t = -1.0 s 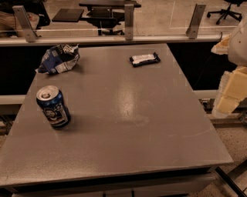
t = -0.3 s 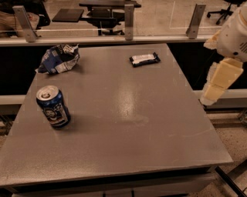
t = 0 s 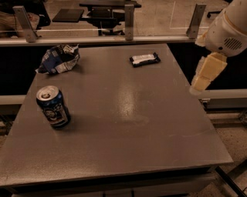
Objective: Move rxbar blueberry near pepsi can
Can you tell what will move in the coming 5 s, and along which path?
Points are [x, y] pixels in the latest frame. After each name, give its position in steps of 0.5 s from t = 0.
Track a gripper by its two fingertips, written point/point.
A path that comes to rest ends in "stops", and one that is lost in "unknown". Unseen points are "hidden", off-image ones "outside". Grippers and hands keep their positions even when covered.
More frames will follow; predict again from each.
robot gripper: [195, 92]/[199, 72] [178, 80]/[183, 63] [166, 72]/[170, 57] [160, 71]/[164, 56] [154, 70]/[158, 55] [151, 70]/[155, 56] [148, 70]/[152, 56] [146, 68]/[150, 56] [146, 65]/[147, 60] [146, 63]/[147, 60] [145, 59]/[145, 56]

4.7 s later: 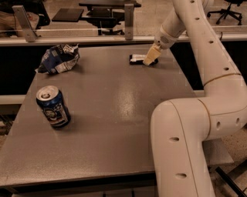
dark blue and white rxbar snack bar: [144, 60] [139, 60] [134, 62] [130, 66] [127, 69] [117, 77] [108, 87] [101, 98] [97, 103] [93, 105] [94, 107]
robot gripper: [146, 63]/[147, 60] [144, 57]/[144, 54] [141, 56]/[141, 54] [138, 59]/[137, 56] [135, 62]/[134, 59] [126, 68]/[124, 65] [117, 78]/[115, 74] [109, 87]/[107, 83] [104, 92]/[102, 88] [101, 96]/[98, 88] [101, 102]/[96, 83]

